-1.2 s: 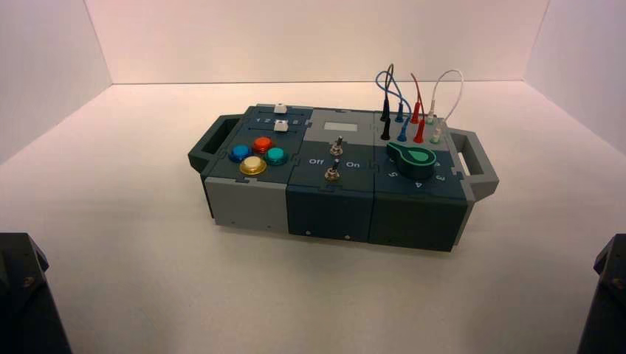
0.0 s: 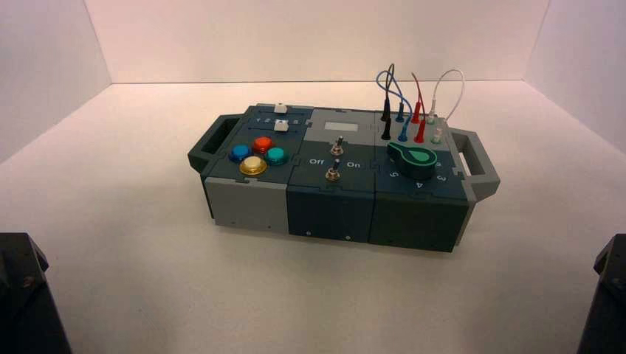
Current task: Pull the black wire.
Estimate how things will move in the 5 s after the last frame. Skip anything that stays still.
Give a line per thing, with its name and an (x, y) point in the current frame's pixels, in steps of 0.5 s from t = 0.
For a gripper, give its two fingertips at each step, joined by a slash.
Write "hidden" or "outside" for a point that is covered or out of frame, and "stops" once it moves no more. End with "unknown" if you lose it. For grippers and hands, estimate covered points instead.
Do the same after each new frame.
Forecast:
robot's left gripper: outside outside (244, 34)/(244, 34) (244, 45)/(244, 45) (248, 43)/(248, 43) (282, 62)/(282, 62) (283, 34)/(283, 34) (315, 53)/(315, 53) (321, 67)/(321, 67) (333, 63)/(333, 63) (324, 67)/(324, 67)
robot's right gripper: outside (468, 2)/(526, 13) (418, 37)/(473, 42) (415, 68)/(469, 67) (437, 83)/(439, 83) (415, 101)/(448, 99) (386, 110)/(425, 108) (393, 125)/(434, 122) (384, 117)/(427, 113) (380, 127)/(423, 122) (378, 132)/(418, 125)

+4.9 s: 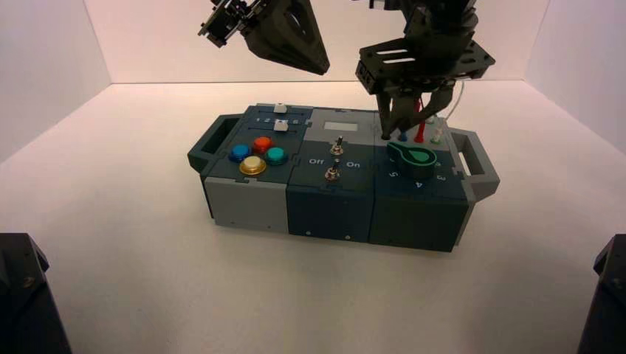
robot's left gripper: (325, 66)/(326, 66) (304, 69)/(304, 69) (304, 78)/(304, 78) (307, 75)/(308, 75) (308, 76)/(308, 76) (309, 73)/(309, 73) (309, 73)/(310, 73) (309, 73)/(310, 73) (310, 72)/(310, 72) (311, 69)/(311, 69) (316, 60)/(316, 60)
robot's right gripper: (377, 134)/(417, 127) (373, 126)/(413, 117) (371, 125)/(411, 116) (371, 126)/(409, 116) (374, 125)/(411, 114) (374, 129)/(411, 117) (372, 133)/(409, 122) (390, 130)/(395, 129) (402, 105)/(408, 104) (388, 106)/(394, 105) (369, 111)/(445, 100)

